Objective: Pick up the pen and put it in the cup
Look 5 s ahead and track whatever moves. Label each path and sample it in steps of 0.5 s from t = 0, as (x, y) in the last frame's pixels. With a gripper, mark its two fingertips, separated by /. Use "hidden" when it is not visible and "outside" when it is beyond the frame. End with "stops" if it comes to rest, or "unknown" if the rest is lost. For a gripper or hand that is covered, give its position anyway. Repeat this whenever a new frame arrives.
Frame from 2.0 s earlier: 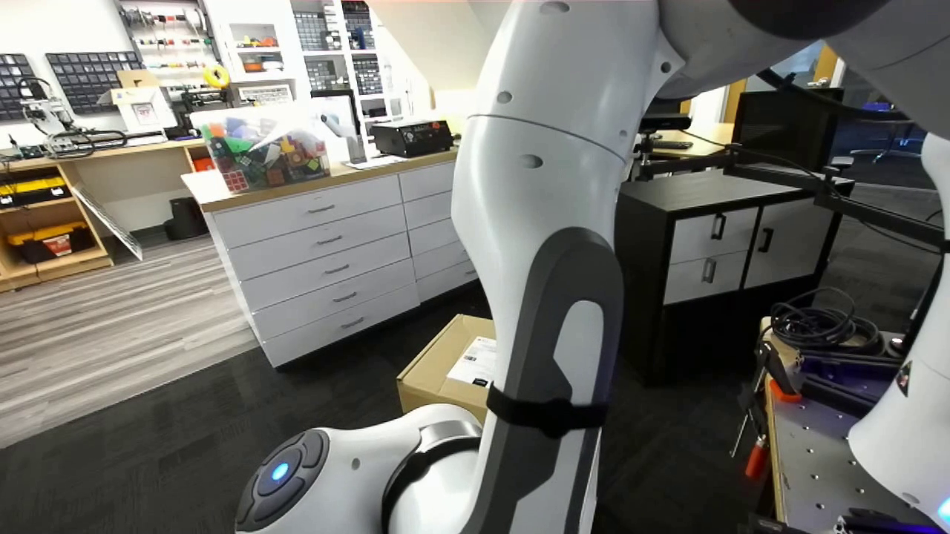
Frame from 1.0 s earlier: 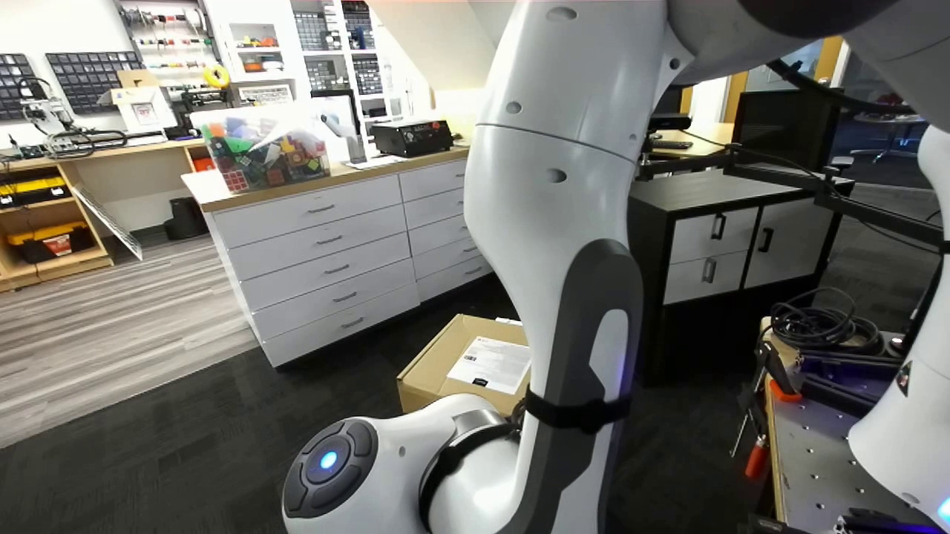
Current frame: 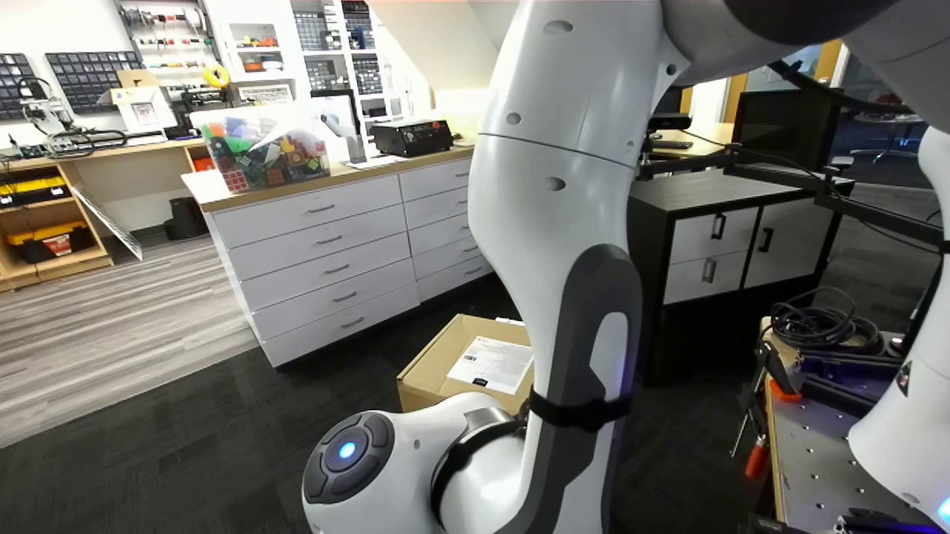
blue and gray marker pen: hidden hidden hidden hidden hidden hidden (396, 523) (377, 500) (395, 468) (424, 440) (456, 426)
gripper: outside outside outside outside outside outside outside (376, 497)/(379, 507) (398, 463)/(401, 472) (428, 432)/(432, 441) (457, 416)/(461, 424)

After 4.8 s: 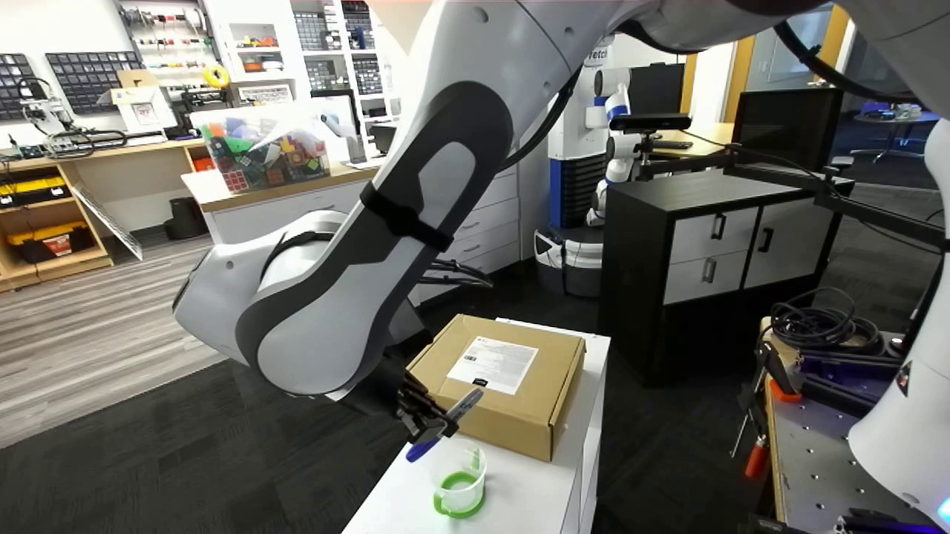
blue and gray marker pen: (445, 424) (473, 428) (489, 432) (485, 437) (476, 439) (469, 441) (468, 445) stops
clear cup with green base: (460, 482) (460, 482) (460, 482) (460, 482) (460, 482) (461, 481) (466, 475) (470, 470) stops
gripper: (447, 420)/(451, 428) (473, 418)/(478, 426) (495, 429)/(501, 437) (484, 429)/(491, 436) (477, 425)/(484, 431) (466, 431)/(474, 436) (443, 428)/(466, 442) (416, 415)/(453, 442) (411, 412)/(439, 444) (391, 398)/(408, 436) (392, 401)/(406, 445)

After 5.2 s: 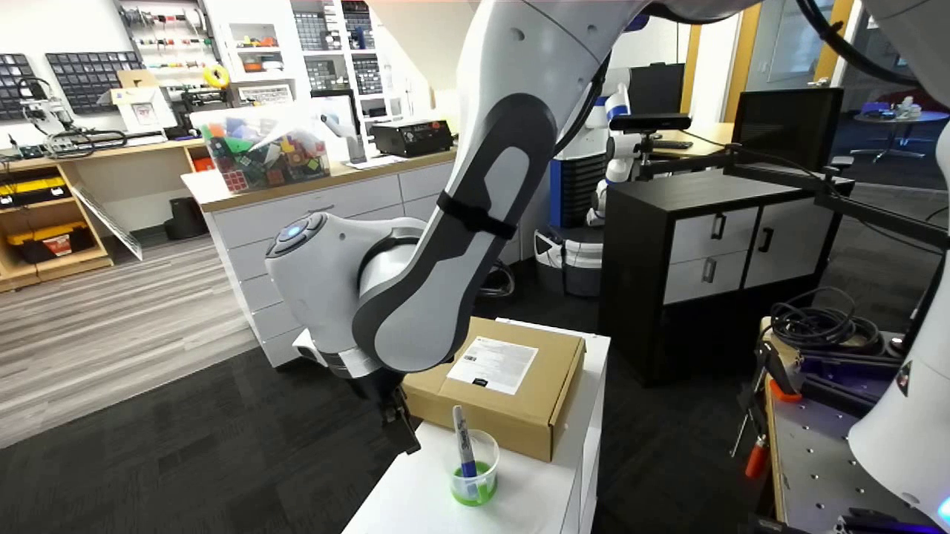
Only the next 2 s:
gripper: (400, 400)/(413, 446) (413, 396)/(418, 443) (419, 384)/(411, 432) (439, 365)/(422, 410) (440, 366)/(423, 411)

